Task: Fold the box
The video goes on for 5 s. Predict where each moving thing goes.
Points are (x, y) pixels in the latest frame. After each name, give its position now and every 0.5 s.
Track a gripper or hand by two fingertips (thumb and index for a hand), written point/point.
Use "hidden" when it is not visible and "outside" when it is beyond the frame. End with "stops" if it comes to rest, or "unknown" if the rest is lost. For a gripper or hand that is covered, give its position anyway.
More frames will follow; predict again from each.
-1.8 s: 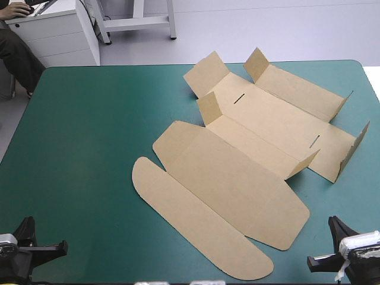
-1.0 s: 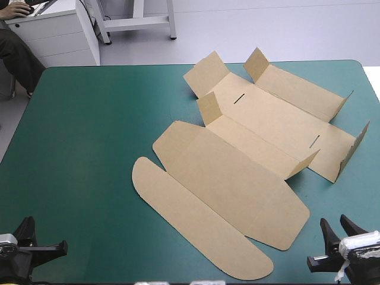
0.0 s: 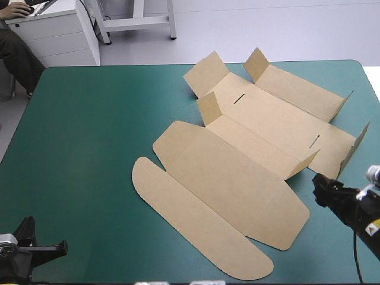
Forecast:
brown cardboard box: (246, 163) (246, 163) (246, 163) (246, 162) (241, 170) (222, 182) (202, 186) (191, 189) stops
right gripper: (318, 176)/(341, 183) (308, 161)/(326, 174) (298, 148)/(312, 166) (302, 157)/(306, 161) (289, 143)/(293, 144) (252, 130)/(254, 129) (216, 128)/(217, 125) (197, 135)/(197, 132) (196, 145)/(196, 113) (225, 139)/(235, 114) (256, 131)/(278, 117)

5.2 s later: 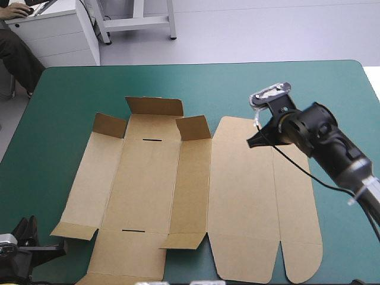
brown cardboard box: (189, 189) (189, 189) (189, 189) (189, 189) (189, 189) (189, 189) (189, 189) (189, 189) (193, 190) (197, 190) (201, 190)
left gripper: (24, 218)/(33, 216) (31, 198)/(47, 197) (38, 179)/(61, 177) (47, 170)/(69, 167) (58, 177)/(71, 171) (69, 185)/(73, 176) (71, 192)/(79, 190) (80, 198)/(92, 190) (87, 200)/(97, 193) (93, 201)/(100, 198) (101, 199)/(106, 199)
right gripper: (270, 128)/(297, 119) (288, 156)/(316, 147) (306, 183)/(334, 175) (317, 200)/(346, 191) (317, 200)/(346, 191) (317, 200)/(346, 191) (318, 202)/(347, 193) stops

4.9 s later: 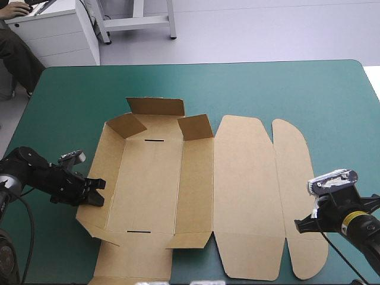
brown cardboard box: (201, 190) (203, 191) (206, 192) (208, 193) (208, 198) stops
left gripper: (98, 202)/(103, 202) (123, 176)/(127, 177) (147, 150)/(151, 152) (167, 133)/(169, 135) (170, 138)/(171, 141) (170, 140)/(172, 144) stops
right gripper: (319, 203)/(347, 194) (320, 205)/(346, 197) (320, 207)/(345, 199) (321, 208)/(344, 201) (320, 208)/(343, 201) (305, 210)/(319, 206) (297, 182)/(303, 180) (300, 126)/(305, 124) (297, 106)/(302, 104) (290, 124)/(294, 121) (283, 142)/(287, 139)

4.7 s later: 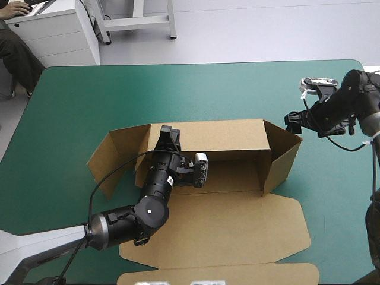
brown cardboard box: (207, 199) (206, 200) (206, 200) (205, 200) (205, 200) (205, 199) (204, 198) (205, 197) (207, 189) (209, 182) (209, 177)
left gripper: (170, 141)/(171, 145) (170, 141)/(171, 145) (170, 141)/(171, 145) (170, 141)/(171, 145) (170, 141)/(171, 145) (170, 141)/(171, 145) (167, 140)/(169, 145) (162, 129)/(165, 157) (166, 136)/(169, 162) (165, 136)/(168, 158) (146, 115)/(151, 128)
right gripper: (287, 129)/(292, 126) (281, 148)/(285, 145) (275, 168)/(278, 164) (267, 176)/(269, 171) (257, 176)/(259, 172) (245, 166)/(248, 163) (254, 158)/(261, 156) (253, 154)/(259, 152) (251, 139)/(256, 137) (249, 127)/(254, 125) (249, 123)/(254, 121)
human hand: (24, 6)/(30, 8) (24, 5)/(30, 8) (23, 4)/(29, 7) (24, 5)/(30, 7) (24, 6)/(30, 8) (13, 5)/(18, 2) outside outside outside outside outside

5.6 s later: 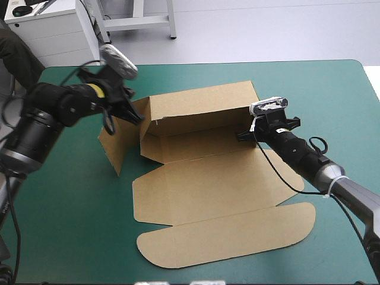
brown cardboard box: (209, 173) (207, 174) (202, 176) (202, 182) (211, 191) (218, 195) stops
left gripper: (126, 92)/(133, 94) (55, 110)/(61, 108) (42, 135)/(44, 129) (42, 140)/(44, 133) (42, 137)/(43, 130) stops
right gripper: (249, 119)/(254, 117) (248, 120)/(253, 118) (246, 120)/(250, 118) (251, 121)/(256, 119) (264, 124)/(269, 124) (262, 129)/(267, 129) (258, 115)/(265, 115) (255, 99)/(263, 98) (258, 106)/(267, 106) (256, 129)/(266, 127) (251, 138)/(271, 134)

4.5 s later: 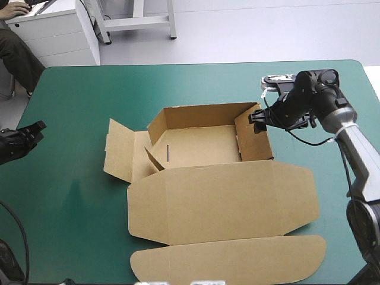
brown cardboard box: (219, 195) (219, 195) (219, 192) (214, 171) (199, 156) (194, 153) (196, 153) (214, 150) (219, 150) (225, 151) (229, 154)
left gripper: (42, 137)/(43, 129) (42, 137)/(43, 129) (42, 137)/(43, 130) (43, 139)/(45, 132) (49, 141)/(51, 135) (71, 142)/(71, 138) (100, 142)/(100, 138) (142, 127)/(142, 124) (150, 117)/(149, 113) (157, 107)/(156, 102) (163, 106)/(162, 100)
right gripper: (256, 131)/(265, 129) (251, 139)/(271, 135) (253, 141)/(269, 137) (263, 118)/(269, 117) (267, 104)/(272, 103) (268, 102)/(273, 100) (269, 101)/(275, 100) (275, 99)/(280, 97) (275, 99)/(280, 97) (274, 99)/(280, 97) (270, 99)/(276, 97)

